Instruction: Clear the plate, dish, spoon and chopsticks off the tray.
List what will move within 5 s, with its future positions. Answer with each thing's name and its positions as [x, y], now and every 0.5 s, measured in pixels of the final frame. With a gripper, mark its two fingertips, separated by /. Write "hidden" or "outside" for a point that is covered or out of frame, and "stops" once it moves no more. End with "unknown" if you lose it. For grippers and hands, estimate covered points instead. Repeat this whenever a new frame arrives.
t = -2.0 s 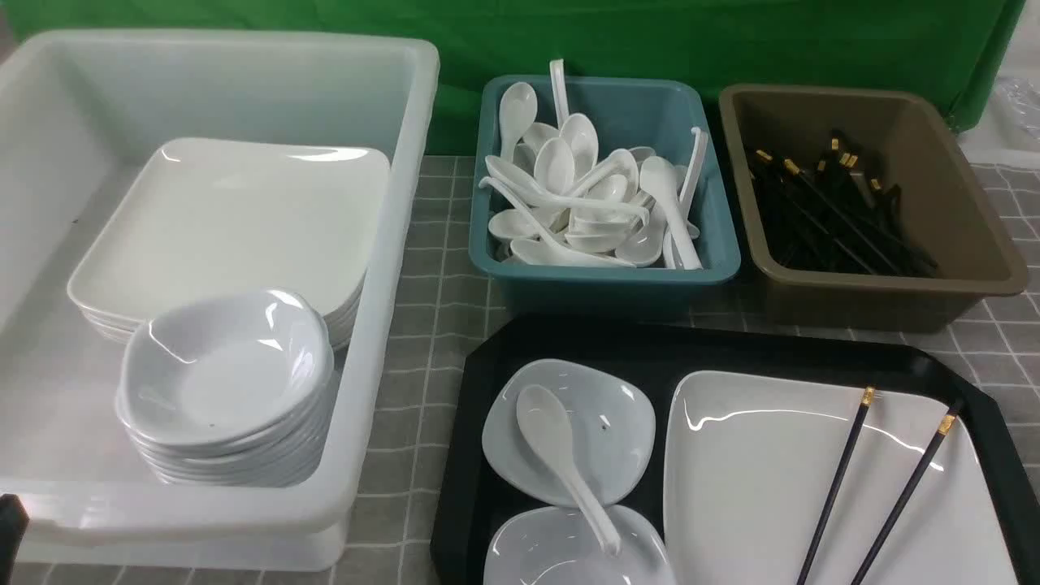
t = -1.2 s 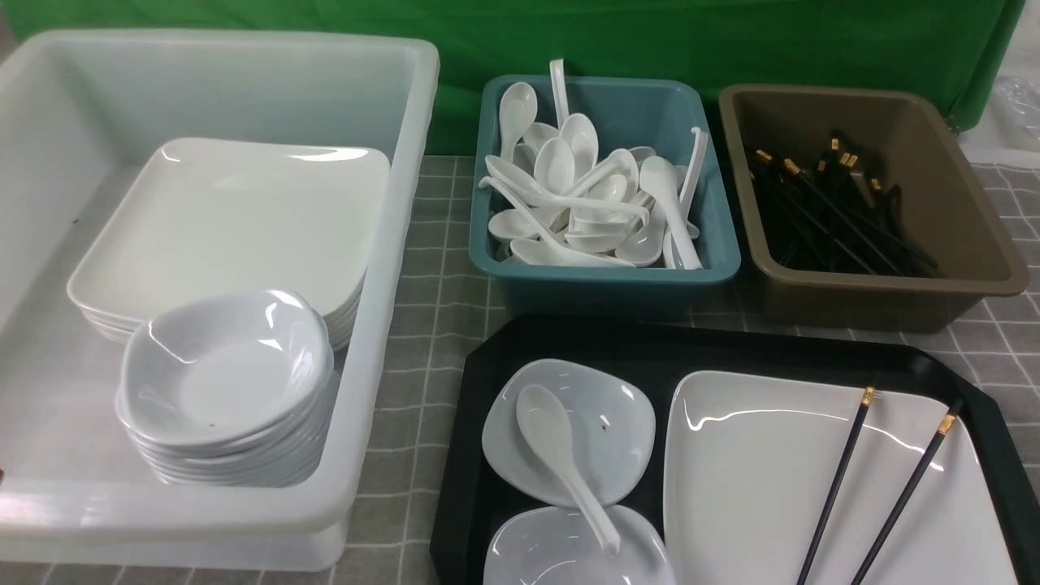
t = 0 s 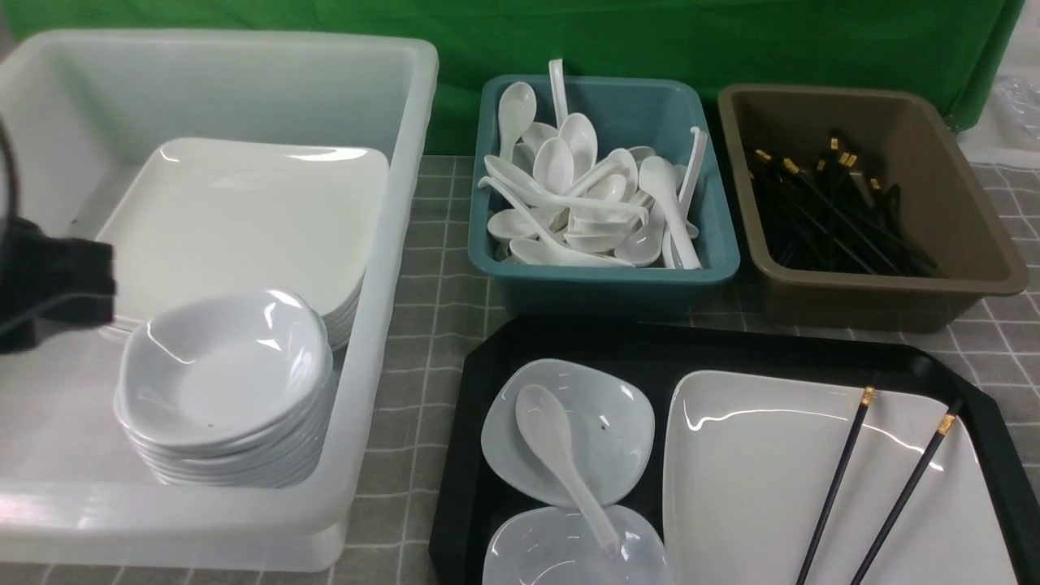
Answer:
black chopstick with gold tip: [834, 491] [834, 491] [834, 491] [832, 491] [839, 490] [881, 407] [906, 232] [865, 169] [845, 211] stops
black chopstick with gold tip: [900, 505] [900, 505] [900, 505] [876, 503] [853, 498] [890, 411] [914, 236] [873, 171] [860, 210] stops
robot's left gripper: [89, 295]/[93, 294] [295, 413]/[295, 413] [306, 407]/[307, 407] [303, 396]/[303, 396] [303, 395]/[304, 395] [334, 361]/[334, 361] [505, 248]/[505, 248] [507, 338]/[507, 338] [506, 341]/[506, 342] [591, 416]/[597, 418] [542, 476]/[614, 483]
robot's right gripper: outside [896, 497]/[988, 520] [837, 477]/[930, 504] [804, 449]/[888, 475] [834, 468]/[852, 474] [858, 431]/[877, 436] [942, 92]/[960, 98] [872, 93]/[892, 100] [914, 127]/[931, 128] outside outside

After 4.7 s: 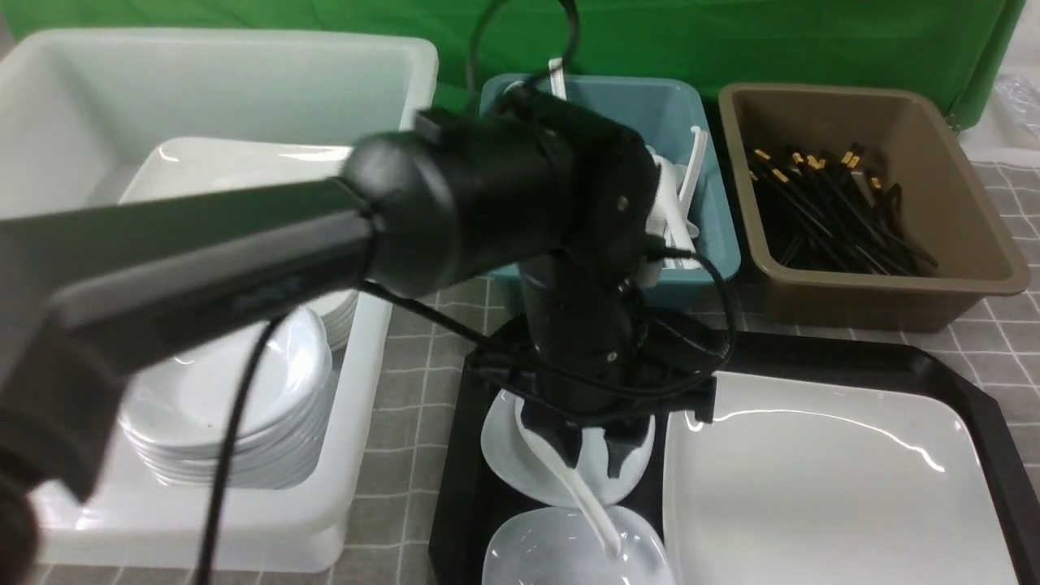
white soup spoon: [564, 460] [577, 440] [590, 421] [593, 292] [593, 178] [596, 187] stops
small white dish: [569, 434] [569, 435] [569, 437] [569, 437] [569, 437] [569, 437] [568, 436] [565, 432] [593, 416] [635, 349] [304, 249]
robot's left gripper: [581, 453]/[616, 459] [539, 473]/[607, 475] [563, 480]/[581, 482] [633, 122]/[650, 123] [581, 142]/[628, 145] [612, 191]/[613, 191] [530, 332]/[561, 349] [522, 368]/[569, 397] [535, 368]/[552, 377] [577, 294]/[582, 295] [215, 212]/[220, 212]
robot's right gripper: outside outside outside outside outside outside outside outside outside outside [736, 171]/[739, 168]

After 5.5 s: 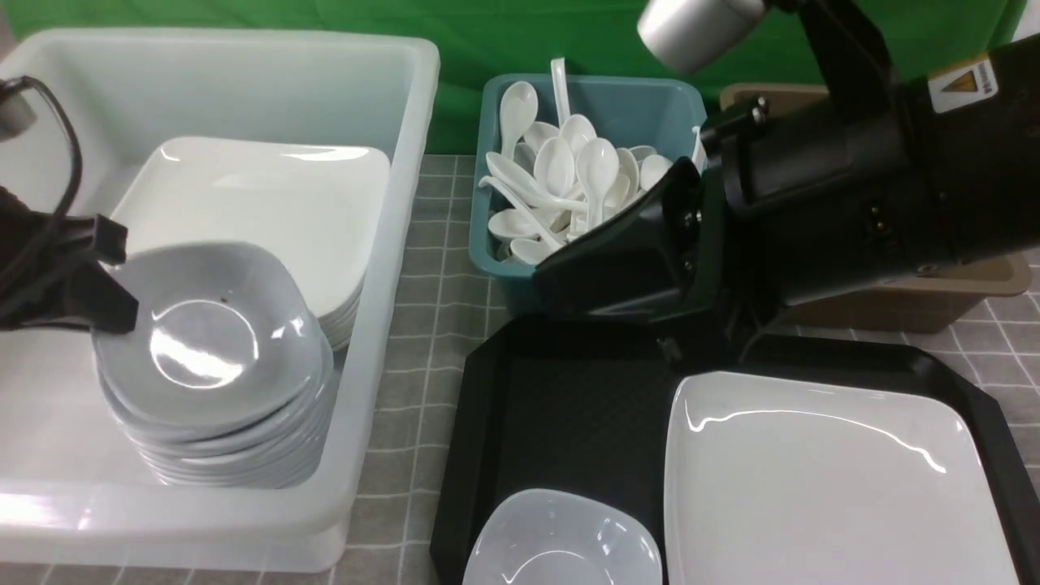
small white dish: [206, 336] [215, 353] [221, 362] [221, 362] [221, 362] [221, 362] [221, 362] [221, 362] [221, 362] [221, 362] hidden
small white dish: [561, 566] [561, 566] [561, 566] [561, 566] [566, 563] [544, 445] [425, 240] [198, 332] [195, 346] [213, 354] hidden
robot's left gripper: [120, 311]/[124, 310] [72, 265]/[141, 256] [512, 388]/[513, 389] [509, 474]/[554, 512] [508, 509]/[546, 542] [546, 443]/[550, 446] [273, 162]/[278, 162] [109, 312]/[115, 310] [15, 174]/[105, 172] [643, 326]/[646, 327] [663, 378]/[717, 402]
robot's right gripper: [547, 285]/[550, 282] [598, 256]/[601, 252] [988, 292]/[992, 289] [979, 316]/[983, 314] [971, 295]/[975, 293] [967, 275]/[970, 273] [719, 177]/[722, 173] [555, 240]/[557, 237] [792, 194]/[796, 190] outside outside

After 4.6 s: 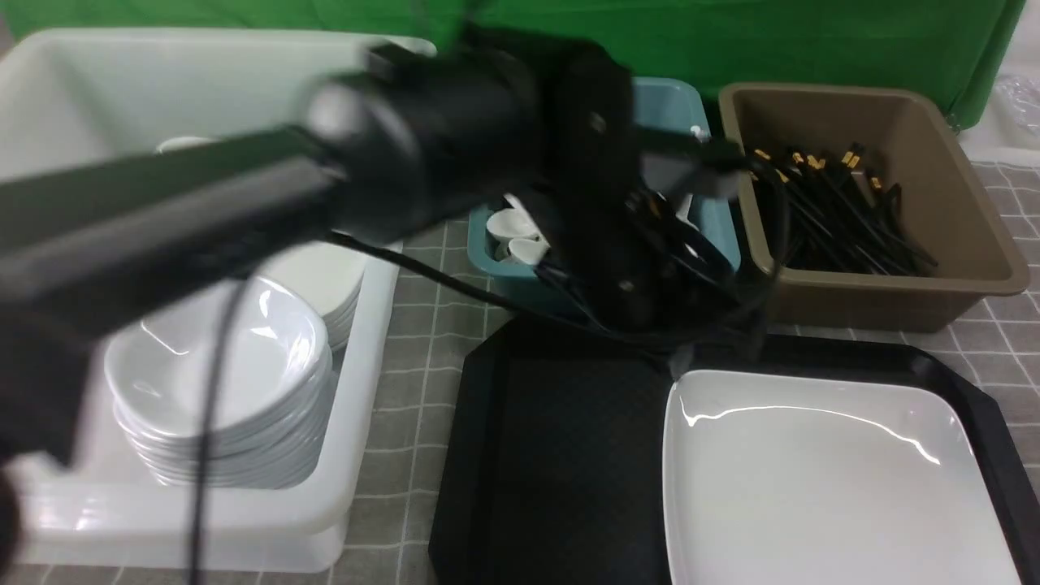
large white square plate: [834, 502] [835, 504] [831, 492] [802, 427] [772, 362] [592, 154] [334, 27] [198, 111] [231, 164] [206, 216] [216, 221]
robot's left gripper: [673, 359]/[682, 363] [672, 385]/[729, 408] [697, 405]/[723, 414] [720, 313]/[724, 314] [691, 229]/[695, 231] outside outside [38, 87]/[41, 84] [71, 164]/[74, 161] [25, 237]/[66, 210] [51, 189]/[89, 176]
robot's right gripper: outside outside outside outside outside [959, 135]/[962, 133] [592, 3]/[595, 0] [496, 32]/[500, 30] [490, 44]/[493, 42] [491, 45]/[494, 44] [525, 14]/[528, 13]

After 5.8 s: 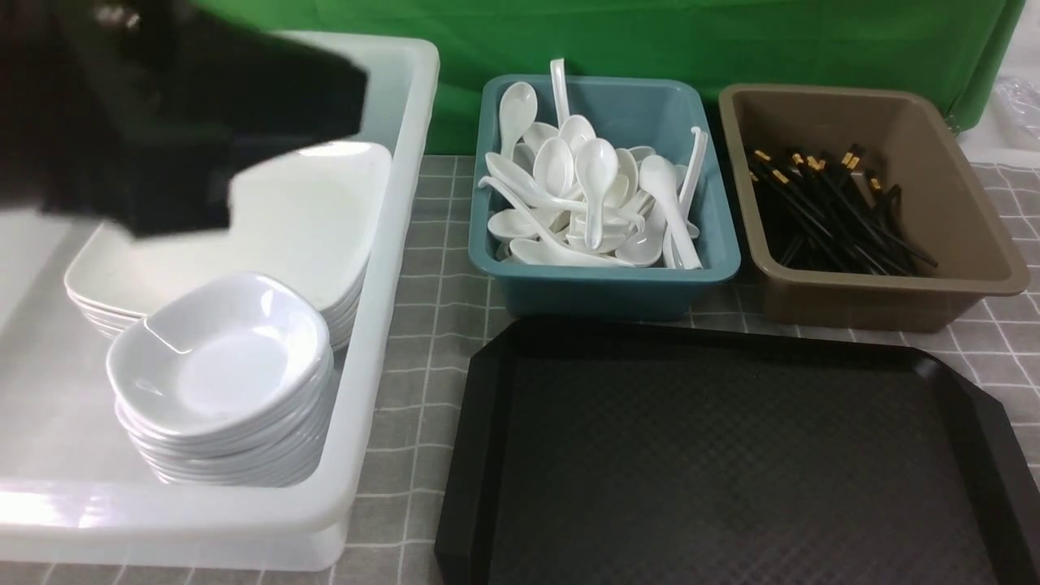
robot's left gripper: [338, 98]/[338, 98] [209, 432]/[209, 432] [141, 416]/[141, 416] [138, 419]/[138, 419] [43, 437]/[44, 437] [2, 510]/[3, 510] stops

